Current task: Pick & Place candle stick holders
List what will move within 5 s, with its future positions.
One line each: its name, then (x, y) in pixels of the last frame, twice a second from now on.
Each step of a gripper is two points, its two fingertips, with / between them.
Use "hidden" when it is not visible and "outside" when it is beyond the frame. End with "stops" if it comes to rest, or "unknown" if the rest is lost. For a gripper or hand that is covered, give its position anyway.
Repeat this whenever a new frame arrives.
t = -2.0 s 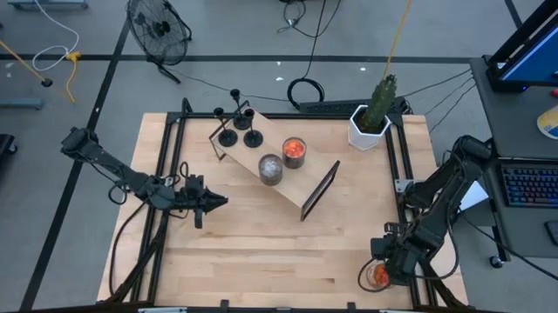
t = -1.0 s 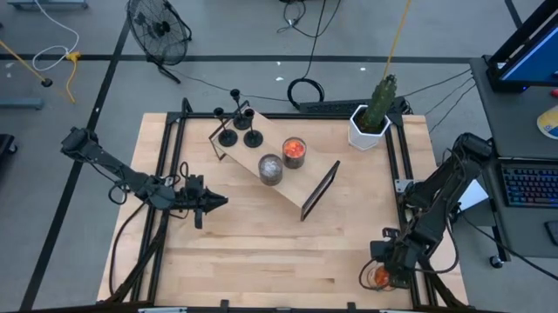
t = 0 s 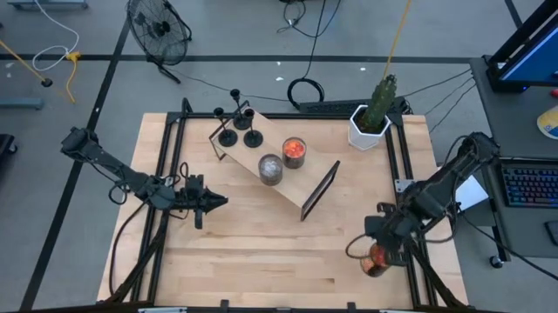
glass jar with orange candle: (376, 261) (356, 230) (331, 201) (307, 172) (303, 174) (299, 175) (300, 175) (304, 178) stops
robot's left gripper: (228, 200)/(228, 202) (224, 197)/(224, 199) (216, 193)/(216, 195) (216, 194)/(216, 196) (216, 194)/(216, 196) (216, 194)/(216, 196) (216, 194)/(216, 196) (216, 195)/(216, 197) (216, 196)/(216, 198) (216, 196)/(216, 198) (217, 183)/(217, 185)
robot's right gripper: (379, 248)/(379, 248) (359, 216)/(359, 216) (333, 181)/(333, 181) (311, 159)/(311, 159) (304, 161)/(304, 161) (301, 160)/(301, 160) (301, 161)/(301, 161) (300, 165)/(300, 162) (298, 165)/(298, 160) (275, 174)/(275, 174) (274, 174)/(274, 174)

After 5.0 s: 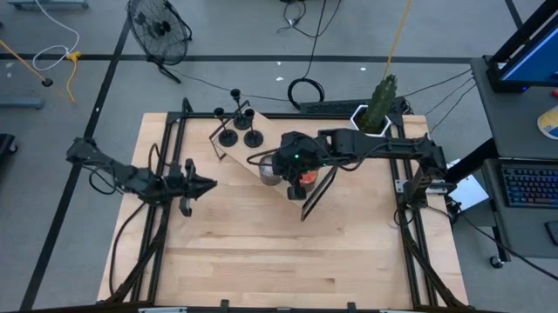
robot's left gripper: (217, 183)/(217, 185) (235, 180)/(235, 182) (253, 179)/(254, 181) (260, 173)/(260, 175) (260, 169)/(261, 170) (259, 173)/(260, 175) (242, 190)/(242, 192) (233, 177)/(233, 179) (220, 178)/(220, 180) (218, 184)/(218, 185) (215, 185)/(215, 187)
robot's right gripper: (274, 174)/(274, 174) (295, 152)/(295, 152) (321, 138)/(321, 138) (335, 143)/(335, 143) (338, 143)/(338, 143) (338, 144)/(338, 144) (349, 154)/(349, 154) (363, 164)/(363, 164) (367, 167)/(367, 167) (361, 176)/(361, 176) (370, 171)/(370, 171)

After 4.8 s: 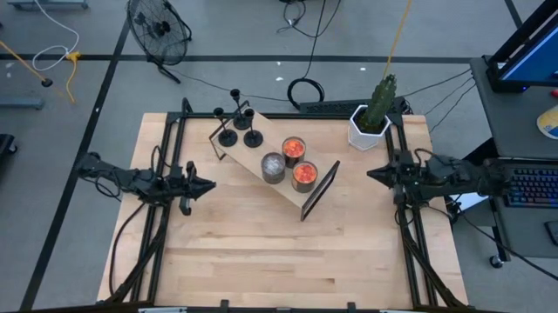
robot's left gripper: (216, 184)/(216, 185) (215, 186)/(215, 188) (215, 186)/(215, 188) (215, 186)/(215, 188) (215, 187)/(215, 188) (212, 206)/(211, 207) stops
robot's right gripper: (367, 173)/(367, 173) (361, 180)/(361, 180) (354, 187)/(354, 187) stops

